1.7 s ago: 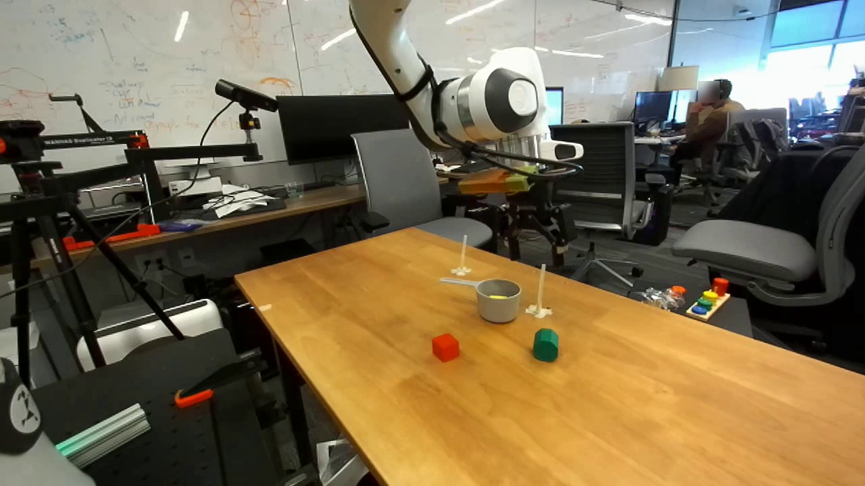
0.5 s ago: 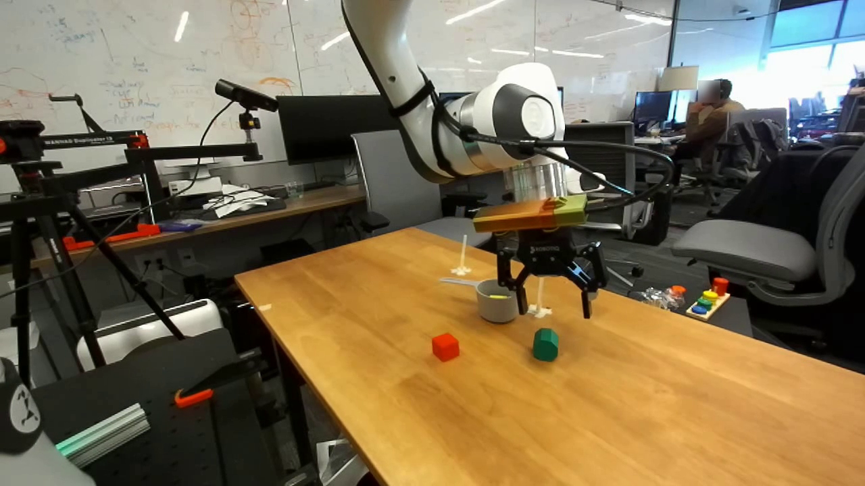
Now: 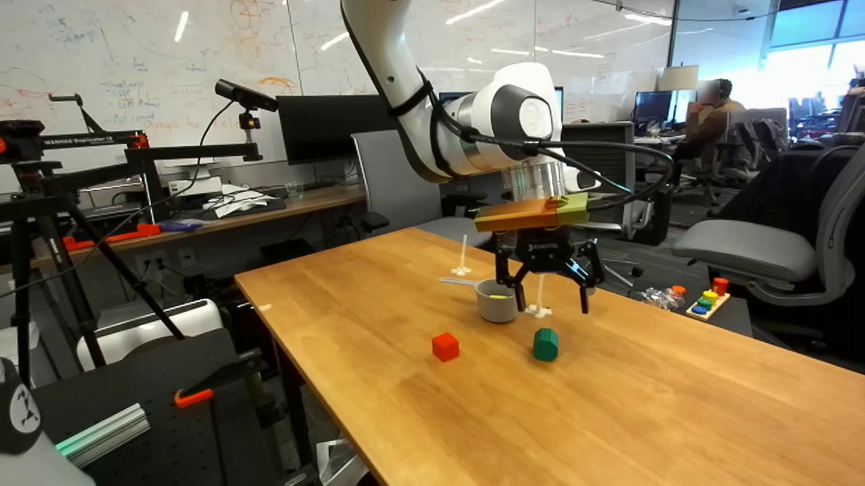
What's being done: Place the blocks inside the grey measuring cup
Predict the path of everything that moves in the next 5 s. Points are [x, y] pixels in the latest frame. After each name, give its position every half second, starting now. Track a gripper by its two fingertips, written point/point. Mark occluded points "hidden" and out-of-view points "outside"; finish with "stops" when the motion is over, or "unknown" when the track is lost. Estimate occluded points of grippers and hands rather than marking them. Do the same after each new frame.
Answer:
green hexagonal block: [546, 344] [546, 344] [546, 344] [546, 344] [546, 344] [546, 344] [546, 344] [546, 344] [548, 341] [550, 336] [544, 318]
gripper: [584, 313]/[525, 312] [563, 292]/[508, 295] [565, 296]/[510, 300] [566, 325]/[510, 326] [565, 335]/[509, 335] [570, 315]/[516, 314] [570, 329]/[517, 324] [579, 336]/[524, 330] [567, 346]/[525, 340] [563, 347]/[538, 344] [562, 319]/[538, 317]

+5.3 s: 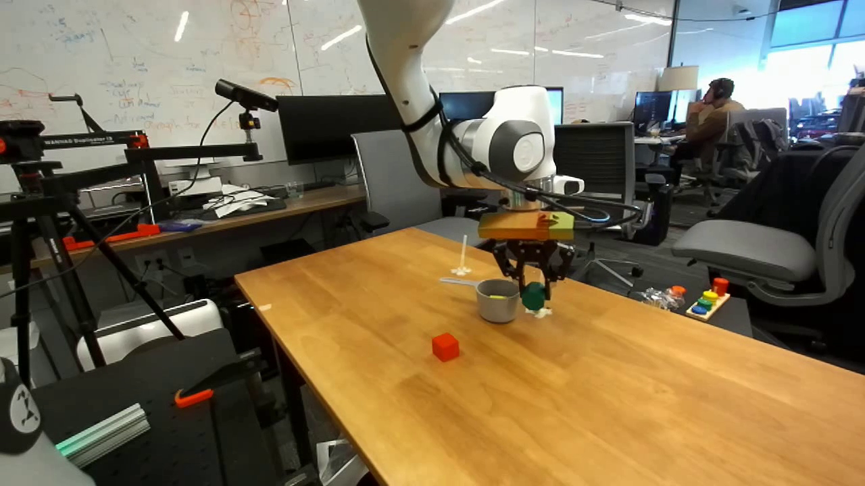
green hexagonal block: [534, 297] [520, 282] [514, 275] [497, 284] [496, 293] stops
gripper: [548, 299]/[526, 298] [532, 283]/[511, 281] [527, 277]/[506, 276] [507, 285]/[486, 283] [514, 283]/[471, 279] [505, 300]/[461, 294] [487, 313]/[441, 306] [477, 334]/[429, 324] [472, 349]/[424, 337] [462, 350]/[439, 345] [466, 351]/[447, 346]

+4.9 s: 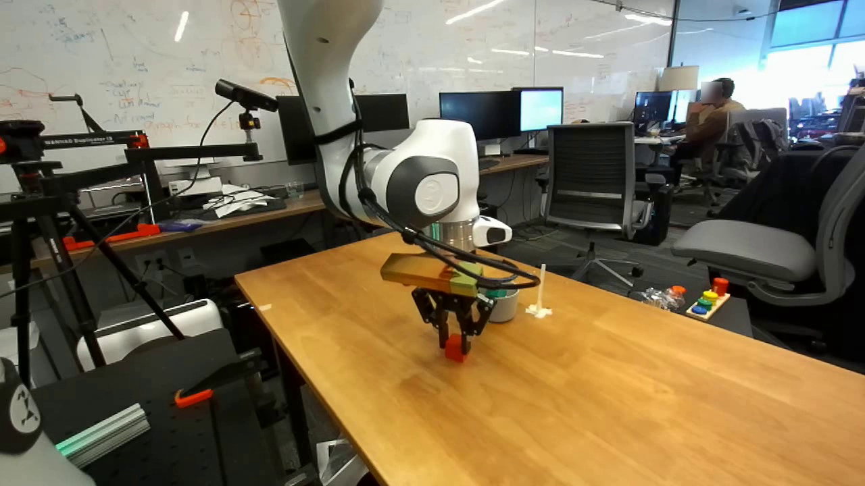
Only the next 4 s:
red cube block: [457, 348] [476, 329] [496, 294] [502, 283] stops
gripper: [464, 351]/[445, 346] [484, 335]/[465, 331] [506, 297]/[487, 294] [517, 265]/[499, 264] [516, 261]/[499, 260] [511, 279]/[494, 277] [512, 283]/[494, 280] [527, 279]/[485, 272] [550, 266]/[506, 262]

